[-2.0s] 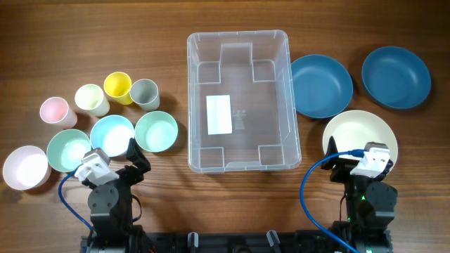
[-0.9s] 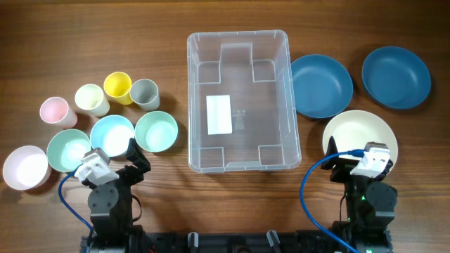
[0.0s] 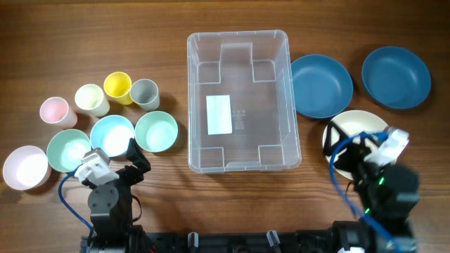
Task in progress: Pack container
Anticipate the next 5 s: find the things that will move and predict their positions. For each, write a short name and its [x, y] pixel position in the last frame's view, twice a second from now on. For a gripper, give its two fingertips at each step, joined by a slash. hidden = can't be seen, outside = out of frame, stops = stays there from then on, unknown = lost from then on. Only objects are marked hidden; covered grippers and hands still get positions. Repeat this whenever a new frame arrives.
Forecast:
cream plate: [360, 145] [360, 145] [360, 145] [367, 134] [377, 120] [350, 103] [299, 85] [248, 66] [228, 62] [228, 60] [232, 65]
robot's right gripper: [332, 122]/[361, 134] [369, 101]/[398, 129] [378, 157]/[393, 191] [369, 178]/[372, 188] [380, 176]/[380, 176] [377, 90]/[377, 91] [271, 65]/[272, 65] [262, 63]/[263, 63] [264, 70]/[264, 70] [262, 62]/[264, 63] [268, 70]/[268, 70]

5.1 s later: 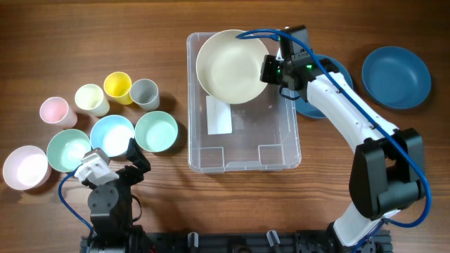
cream plate: [233, 67] [233, 100] stops
dark blue plate: [396, 77] [396, 77] [396, 77] [384, 70] [354, 50] [325, 31] [267, 74] [232, 100] stops
dark blue plate: [320, 86] [320, 86] [320, 86] [320, 86] [320, 86] [320, 86] [320, 86] [319, 86] [318, 85] [317, 85] [325, 67]
robot's right gripper: [267, 69]/[270, 70] [286, 43]/[300, 46] [406, 80]/[418, 100] [398, 108]/[405, 120] [410, 110]/[410, 110] [343, 52]/[343, 52] [264, 83]/[272, 83] [338, 57]/[357, 66] [340, 96]/[352, 105] [341, 99]/[347, 104] [339, 106]/[343, 110]

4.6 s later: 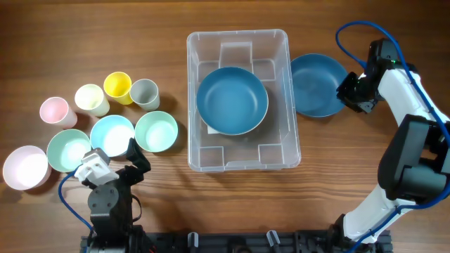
cream plate: [233, 100] [233, 100] [233, 100] [233, 100] [233, 100] [233, 100] [233, 100] [233, 99] [232, 95] [229, 81] [229, 81]
dark blue plate: [232, 100] [232, 100] [232, 100] [232, 100] [232, 100] [232, 100] [232, 100] [233, 98] [232, 95] [228, 79] [228, 79]
dark blue plate: [317, 85] [327, 63] [337, 41] [250, 90] [233, 100] [233, 99] [233, 98] [233, 97] [232, 93] [228, 78] [228, 78]
robot's right gripper: [340, 98]/[348, 104] [340, 108]/[341, 109] [364, 64]/[364, 64] [266, 87]/[274, 87] [247, 112]/[254, 110] [233, 148]/[233, 148] [239, 121]/[239, 121] [243, 142]/[243, 142] [247, 143]/[248, 143] [248, 122]/[249, 121] [344, 57]/[373, 71]

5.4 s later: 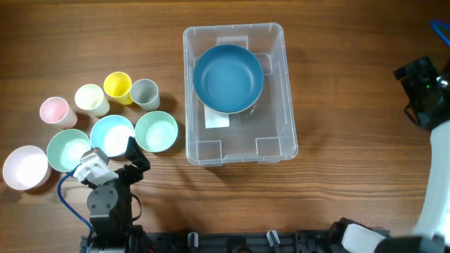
pink bowl: [27, 167] [27, 167] hidden hidden [27, 167] [27, 167] [39, 139] [148, 60] [252, 114] [255, 125] [257, 131]
robot's left gripper: [99, 153]/[131, 138] [112, 154]/[142, 142] [63, 166]/[94, 135] [42, 191]/[49, 151] [30, 197]/[22, 165] [35, 196]/[33, 177] [4, 178]/[4, 178] [165, 59]/[165, 59] [235, 107]/[235, 107] [245, 118]/[250, 120] [118, 90]/[135, 81]
robot's right gripper: [405, 72]/[422, 108] [390, 81]/[406, 115] stops

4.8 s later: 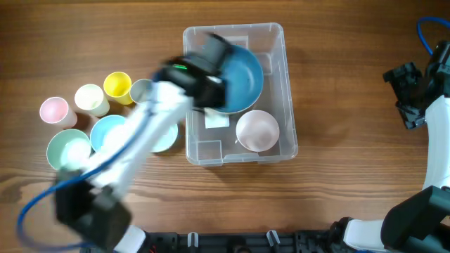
mint green bowl: [69, 150] [70, 150] [72, 154] [47, 136] [212, 83] [266, 131] [259, 130] stops
robot's left gripper: [207, 96]/[219, 97] [42, 148]/[57, 123] [68, 181]/[71, 170] [51, 160]/[51, 160] [190, 87]/[190, 87] [249, 123]/[252, 124] [205, 89]/[216, 88] [268, 132]/[276, 135] [266, 136]/[274, 138] [107, 97]/[126, 85] [100, 152]/[109, 139]

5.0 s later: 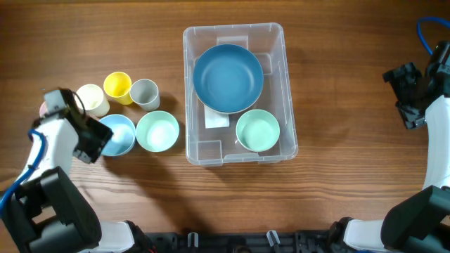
light blue bowl: [114, 136] [111, 143] [198, 86] [259, 130] [259, 130] [259, 130] [259, 130] hidden hidden hidden hidden
mint green bowl: [157, 131] [167, 131] [167, 131] [167, 131] [167, 131] [170, 134] [147, 72] [203, 100] [259, 129] stops
robot's left gripper: [100, 152]/[109, 139] [104, 164]/[104, 164] [186, 90]/[186, 90] [232, 121]/[242, 123] [145, 123]/[160, 114] [155, 148]/[155, 148] [130, 86]/[130, 86] [237, 117]/[238, 117] [137, 84]/[161, 76] [27, 135]/[36, 116] [45, 121]/[45, 120]

